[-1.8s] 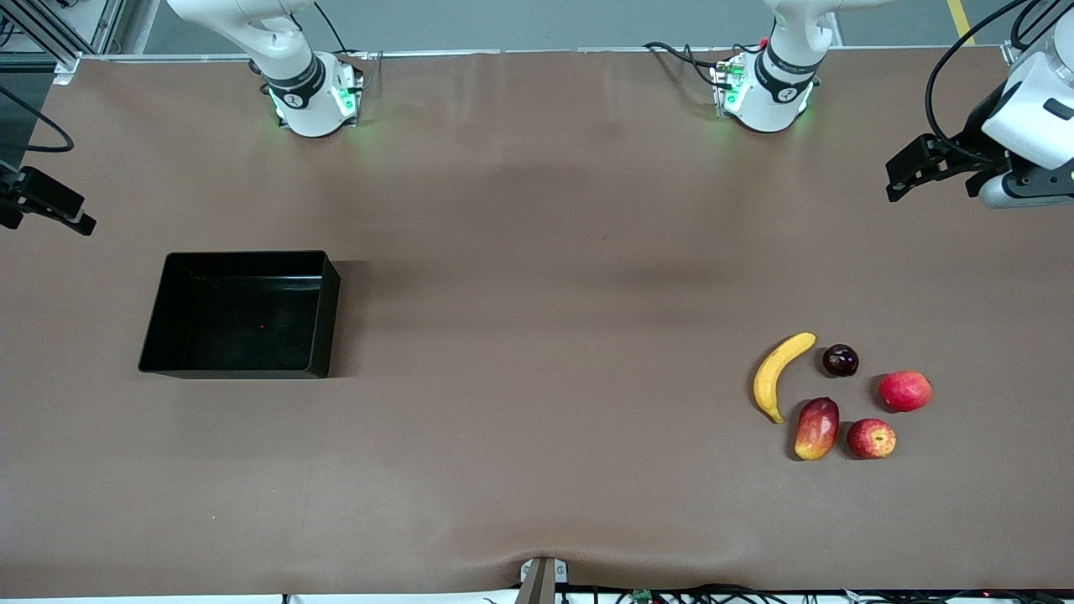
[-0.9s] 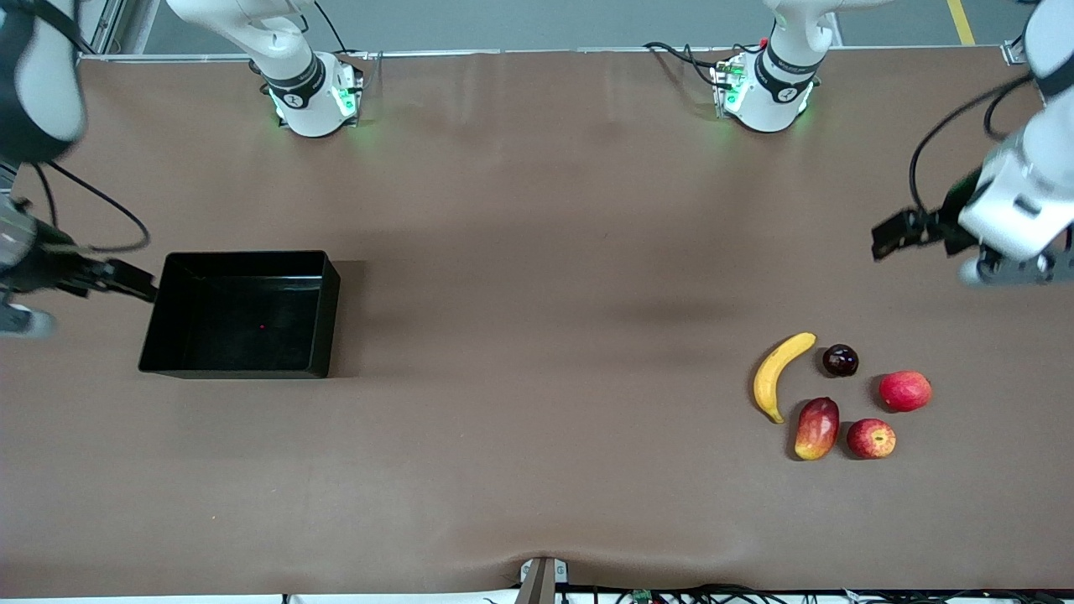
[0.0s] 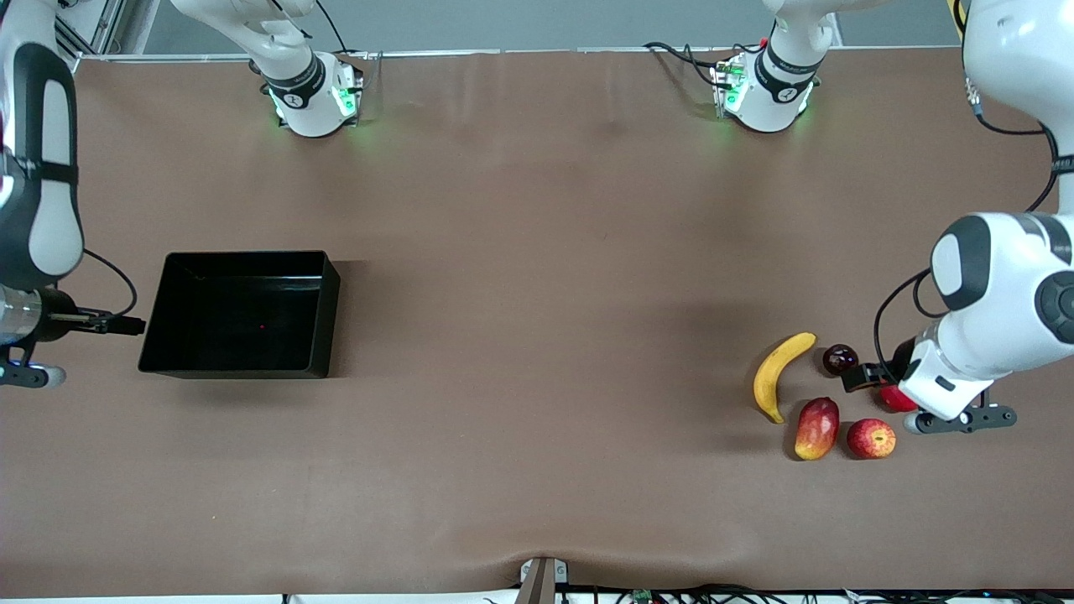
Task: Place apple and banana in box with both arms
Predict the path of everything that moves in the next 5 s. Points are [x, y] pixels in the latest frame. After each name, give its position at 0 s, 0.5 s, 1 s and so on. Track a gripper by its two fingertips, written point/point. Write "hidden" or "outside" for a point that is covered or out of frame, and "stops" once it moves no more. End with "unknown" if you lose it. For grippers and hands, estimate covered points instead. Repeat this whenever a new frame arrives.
black box: [242, 314] [242, 314] [243, 317] [238, 318] [284, 312] [360, 303] [435, 295] [509, 299] [551, 300] [564, 302] [564, 302]
red-yellow apple: [871, 440] [871, 440] [871, 440] [870, 440] [875, 440] [884, 441] [893, 441] [852, 397] [763, 338] [672, 294] [622, 291]
robot's left gripper: [848, 389]/[902, 383] [854, 414]/[905, 409] [860, 428]/[914, 433] [850, 425]/[901, 434] [850, 427]/[890, 435] [860, 441]/[898, 449] [880, 434]/[922, 443] [839, 386]/[881, 393] [745, 324]/[784, 323] [652, 284]/[687, 280] [600, 278]/[634, 281]
robot's right gripper: [85, 319]/[139, 327] [116, 321]/[161, 326] [153, 321]/[166, 323] [150, 322]/[153, 323] [161, 308]/[163, 308] [236, 298]/[238, 298] [345, 286]/[347, 287] [424, 288]/[427, 288] [470, 294]/[473, 294] [472, 298]/[490, 300] [386, 291]/[434, 297]

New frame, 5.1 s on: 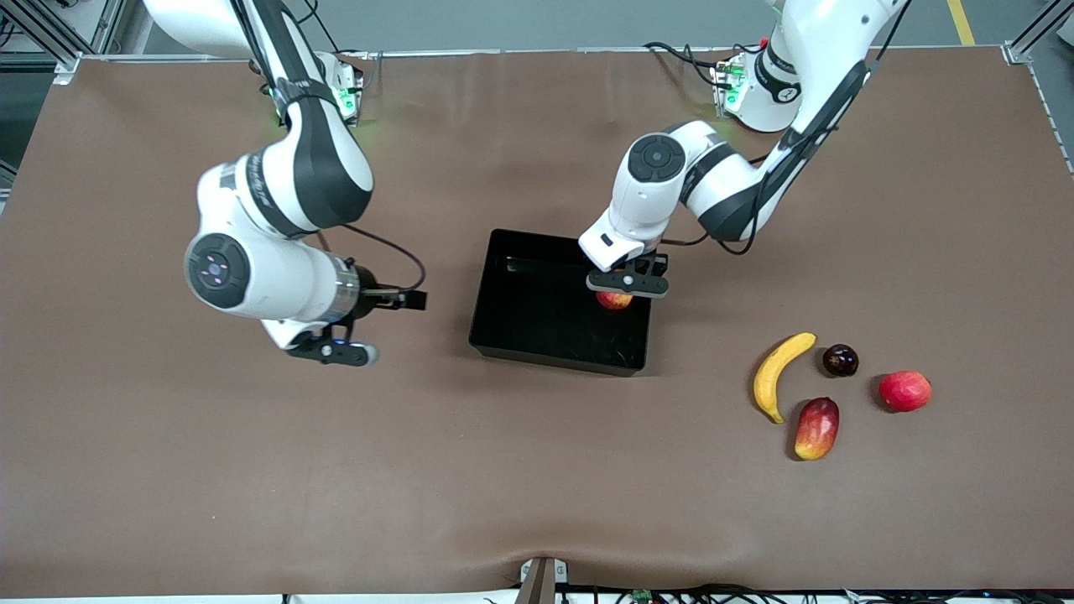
red-yellow apple: [614, 292] [599, 293] stops
robot's left gripper: [599, 280]/[632, 285] [588, 281]/[618, 287] [580, 276]/[610, 282] [578, 277]/[618, 284] [583, 282]/[630, 286] [636, 315]/[689, 314] [711, 334]/[764, 348] [750, 339]/[797, 360] [761, 348]/[803, 374] [757, 348]/[791, 375] [765, 358]/[779, 369]
robot's right gripper: [369, 296]/[419, 302] [271, 294]/[326, 306] [211, 284]/[267, 301] [155, 265]/[214, 283] [86, 254]/[144, 268] [84, 208]/[141, 221] [44, 215]/[109, 218] [4, 198]/[77, 203] stops

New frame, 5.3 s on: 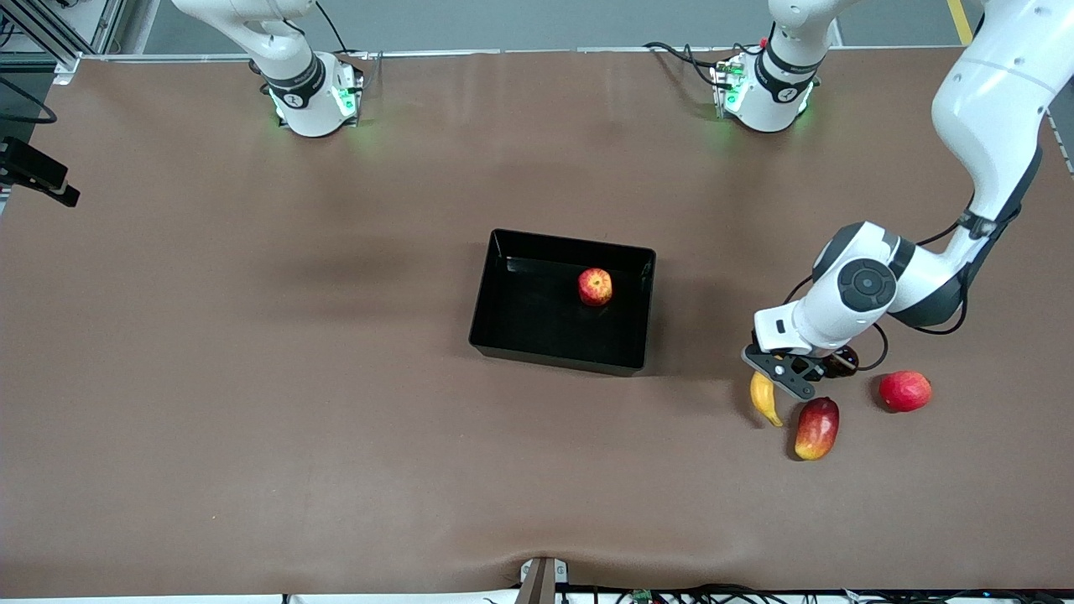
yellow banana: [774, 374] [720, 347] [631, 317] [570, 303] [537, 299] stops
robot's left gripper: [763, 361]/[778, 372] [720, 330]/[737, 339] [605, 295]/[623, 302] [537, 284]/[554, 289] [519, 289]/[536, 294] [520, 292]/[535, 297] [518, 296]/[536, 301] [504, 308]/[549, 317] [599, 327]/[659, 326] [737, 328]/[806, 314] [800, 292]/[873, 279]

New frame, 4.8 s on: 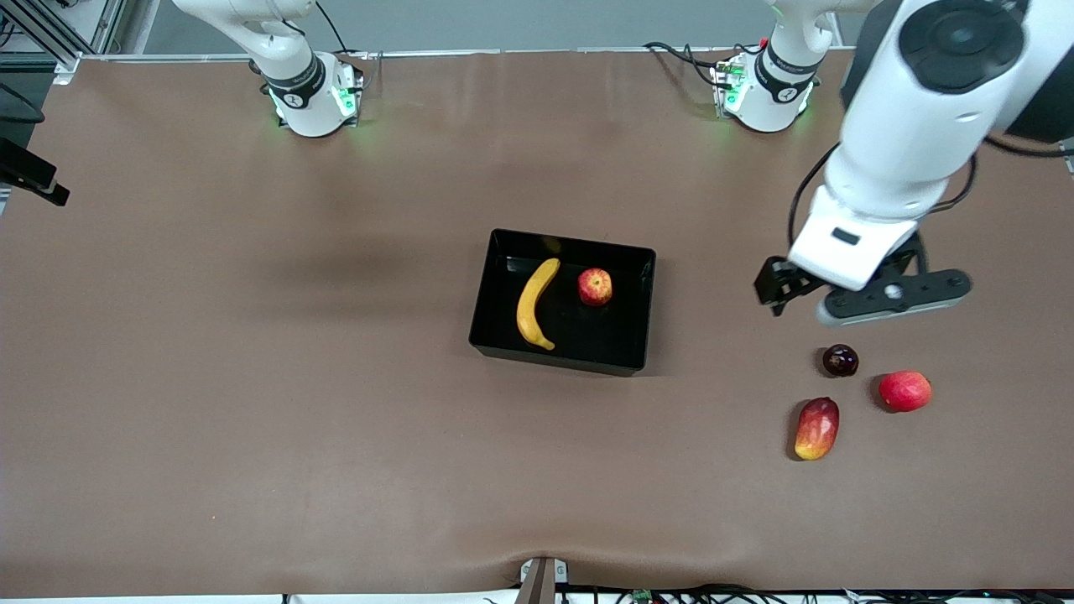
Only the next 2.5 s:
robot's left gripper: [777, 310]/[849, 297] [829, 275]/[905, 263] [881, 232]/[956, 223] [894, 204]/[967, 196] [880, 193]/[954, 189] [885, 191]/[960, 191]

